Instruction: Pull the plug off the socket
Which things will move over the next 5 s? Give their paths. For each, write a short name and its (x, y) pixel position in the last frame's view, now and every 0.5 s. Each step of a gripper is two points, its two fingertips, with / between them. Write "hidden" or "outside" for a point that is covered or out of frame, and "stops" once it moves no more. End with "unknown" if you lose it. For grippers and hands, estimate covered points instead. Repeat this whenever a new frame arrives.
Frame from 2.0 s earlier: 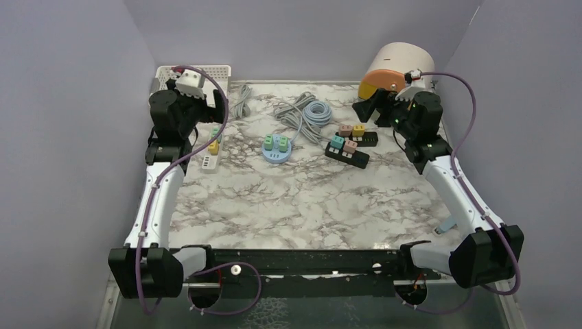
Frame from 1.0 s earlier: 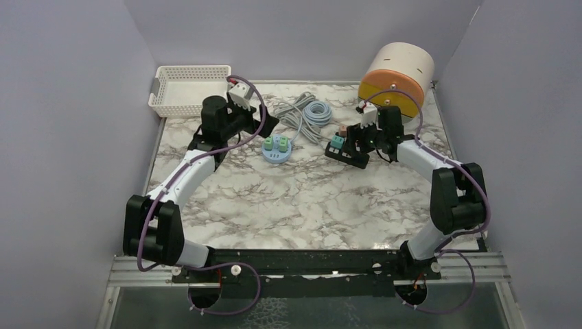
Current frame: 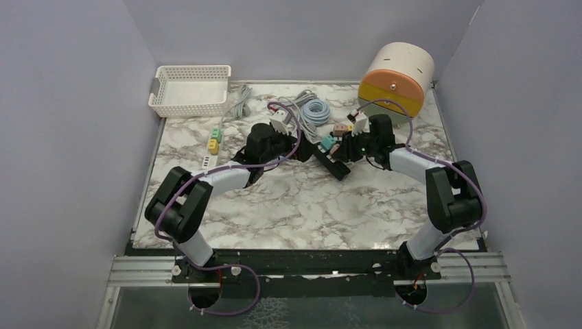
black power strip: (330, 161) (322, 155) (323, 152) (324, 149) (317, 146) (315, 146) (315, 146) (317, 148) (318, 149) (318, 149) (332, 147)
black power strip: (353, 137) (353, 137) (354, 137) (360, 138) (362, 139) (363, 139) (363, 139) (363, 139) (363, 139) (363, 139) (379, 138)
pink plug: (335, 150) (330, 143) (332, 143) (342, 146) (349, 152) (346, 173) stops
teal plug: (327, 143) (323, 133) (328, 131) (333, 130) (328, 131) (327, 130) (327, 132) (331, 134) (332, 135) (332, 135) (347, 132)
pink plug: (340, 129) (340, 129) (340, 129) hidden (352, 130) (352, 130) (352, 130) (352, 130) hidden hidden hidden
yellow plug: (353, 130) hidden hidden hidden (366, 130) (366, 130) (366, 130) hidden hidden hidden hidden
round blue socket: hidden hidden (279, 153) (286, 156) (286, 159) (286, 159) (286, 159) (286, 159) (286, 159) (286, 159) (294, 160)
coiled light blue cable: (315, 111) (315, 112) (316, 114) (318, 113) (318, 113) (318, 113) (318, 113) (318, 113) (319, 114) (319, 114) (326, 114)
robot's left gripper: (298, 139)/(317, 146) (306, 140)/(322, 142) (318, 136)/(320, 136) (316, 137)/(320, 137) (314, 132)/(319, 132) (313, 132)/(317, 132) (314, 133)/(318, 133) (317, 134)/(322, 135) (318, 135)/(323, 136) (318, 136)/(323, 136) (331, 132)/(336, 132)
robot's right gripper: (333, 155)/(338, 154) (326, 147)/(329, 147) (326, 149)/(330, 149) (346, 125)/(350, 123) (348, 152)/(352, 152) (340, 185)/(344, 186) (341, 160)/(358, 163) (340, 138)/(353, 139) (329, 127)/(337, 127) (329, 128)/(331, 128) (347, 123)/(350, 124)

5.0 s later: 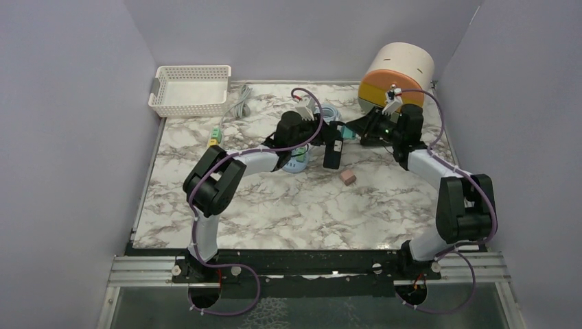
black power strip: (334, 146) (316, 143) (312, 142) (314, 141) (316, 141) (312, 137) (311, 137) (314, 133) (319, 129) stops
teal plug: (348, 132) (330, 130) (325, 127) (327, 128) (329, 128) (339, 120) (348, 151) (347, 164) stops
robot's left gripper: (332, 131)/(336, 131) (321, 129)/(327, 129) (310, 128)/(316, 127) (312, 127)/(317, 127) (312, 127)/(317, 127) (313, 125)/(318, 125) (308, 123)/(314, 123) (314, 120)/(319, 120) (320, 116)/(325, 117) (323, 114)/(328, 115) (320, 120)/(330, 122)
robot's right gripper: (349, 123)/(352, 124) (358, 117)/(358, 117) (337, 115)/(349, 115) (326, 128)/(335, 131) (328, 127)/(331, 128) (338, 122)/(342, 122) (352, 143)/(355, 144) (347, 163)/(361, 170) (347, 163)/(362, 170) (348, 164)/(362, 170) (353, 144)/(369, 150)

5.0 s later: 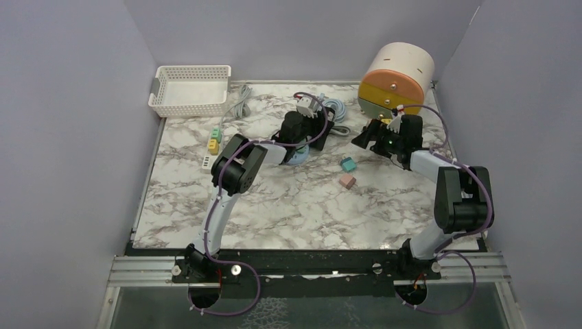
black power strip: (322, 129) (326, 133) (323, 134) (328, 140) (336, 149) (339, 152) stops
black power strip: (383, 134) (383, 134) (383, 134) (383, 134) (384, 135) (383, 138) (376, 136) (368, 130) (365, 127) (363, 123) (358, 125)
pink plug: hidden (374, 125) (374, 125) (374, 125) hidden hidden hidden (366, 112) (364, 109) hidden (359, 109)
yellow plug: (387, 124) hidden hidden (387, 125) (387, 127) (387, 131) (382, 127) (376, 121) (374, 118) (372, 116) (367, 119)
robot's left gripper: (320, 120)/(332, 123) (320, 119)/(338, 124) (315, 116)/(333, 118) (317, 112)/(334, 115) (320, 108)/(336, 111) (323, 108)/(338, 111) (337, 109)/(350, 113) (346, 120)/(359, 121) (350, 118)/(364, 118) (355, 116)/(360, 116) (361, 117)/(366, 117)
robot's right gripper: (353, 141)/(370, 148) (364, 120)/(383, 127) (362, 114)/(384, 117) (360, 123)/(381, 116) (362, 128)/(377, 119) (364, 129)/(371, 124) (361, 112)/(371, 112) (359, 105)/(368, 107) (353, 102)/(362, 105) (355, 99)/(365, 101) (370, 94)/(376, 97)

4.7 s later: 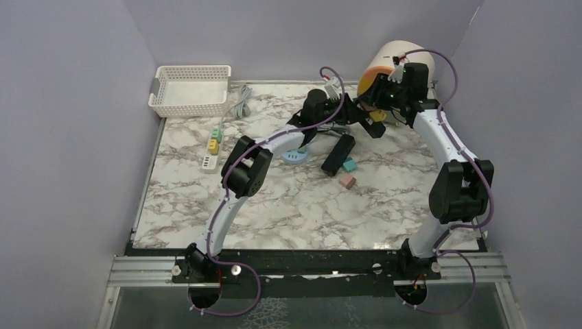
black power strip: (368, 121) (352, 127) (349, 126) (349, 127) (349, 127) (355, 119) (352, 117) (346, 117) (341, 115) stops
pink plug: (368, 105) (354, 111) (351, 109) hidden hidden hidden hidden hidden (341, 160) (332, 182) (332, 182)
yellow plug: (377, 115) (361, 121) (358, 119) (359, 121) (359, 121) (364, 114) (361, 113) (356, 113) (351, 112) stops
robot's left gripper: (360, 114)/(364, 114) (346, 122)/(351, 121) (343, 121)/(348, 120) (343, 122)/(348, 121) (342, 121)/(347, 120) (346, 111)/(351, 111) (355, 113)/(360, 112) (339, 116)/(344, 115) (332, 111)/(337, 110) stops
robot's right gripper: (361, 97)/(370, 99) (378, 73)/(378, 73) (355, 98)/(369, 94) (344, 116)/(359, 110) (348, 112)/(352, 110) (351, 104)/(357, 100) (360, 105)/(366, 103) (369, 91)/(375, 89) (328, 184)/(333, 183) (331, 130)/(349, 126) (337, 114)/(353, 109)

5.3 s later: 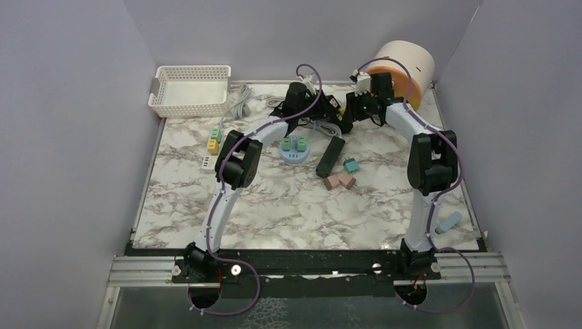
black power strip: (330, 156) (330, 157) (330, 157) (330, 157) (330, 157) (330, 158) (329, 161) (328, 163) (328, 163) (337, 165) (337, 165)
black power strip: (338, 115) (351, 112) (333, 105) (335, 106) (335, 106) (332, 106) (331, 105) (334, 104) (329, 104) (331, 111) (338, 120)
pink plug: (347, 181) (347, 181) (347, 181) (347, 181) hidden (357, 173) stops
pink plug: (332, 182) (332, 183) (332, 183) (332, 183) (332, 183) (332, 183) (332, 184) (333, 186) (333, 186) (348, 196) (348, 196)
yellow plug: (346, 111) (360, 109) (343, 104) (345, 105) (345, 104) (343, 103) (340, 103) (343, 104) (340, 108) hidden (351, 175)
coiled light blue cable: hidden (328, 113) (322, 113) (322, 113) (321, 112) (318, 111) (317, 110) (317, 109) (316, 108) (317, 105) (317, 102)
robot's left gripper: (332, 112)/(336, 111) (343, 108)/(348, 108) (326, 103)/(332, 102) (328, 104)/(333, 103) (325, 104)/(329, 104) (324, 104)/(329, 104) (322, 101)/(326, 100) (323, 97)/(328, 97) (322, 98)/(327, 98) (293, 100)/(308, 95) (272, 86)/(289, 81)
robot's right gripper: (344, 118)/(350, 115) (364, 115)/(369, 115) (347, 107)/(347, 107) (348, 154)/(348, 154) (336, 155)/(352, 155) (330, 105)/(346, 103) (334, 108)/(339, 106) (335, 104)/(341, 102) (340, 109)/(345, 107) (337, 167)/(352, 165) (299, 130)/(316, 121)

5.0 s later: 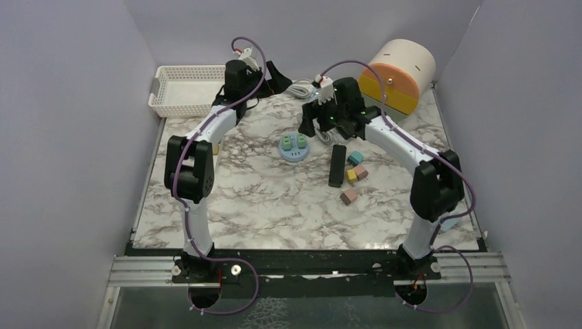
yellow plug: (351, 175) (351, 175) (351, 175) (351, 175) (351, 175) (351, 175) (351, 175) (353, 177) (360, 180) stops
green plug: (301, 142) (301, 142) hidden hidden hidden hidden hidden hidden (322, 173) stops
green plug: (286, 143) (286, 143) (288, 143) (291, 143) (293, 141) (299, 140) stops
robot's left gripper: (272, 86)/(289, 81) (255, 111)/(272, 103) (257, 126)/(274, 117) (280, 138)/(294, 129) (286, 137)/(297, 130) (295, 134)/(297, 132) (291, 138)/(294, 136) (291, 134)/(294, 132) stops
robot's right gripper: (300, 130)/(317, 121) (296, 139)/(308, 133) (297, 144)/(303, 140) (302, 143)/(308, 139) (298, 137)/(303, 133) (306, 132)/(311, 130) (288, 126)/(293, 121) (314, 160)/(319, 157) (300, 150)/(316, 141) (295, 140)/(302, 136) (298, 140)/(303, 138)

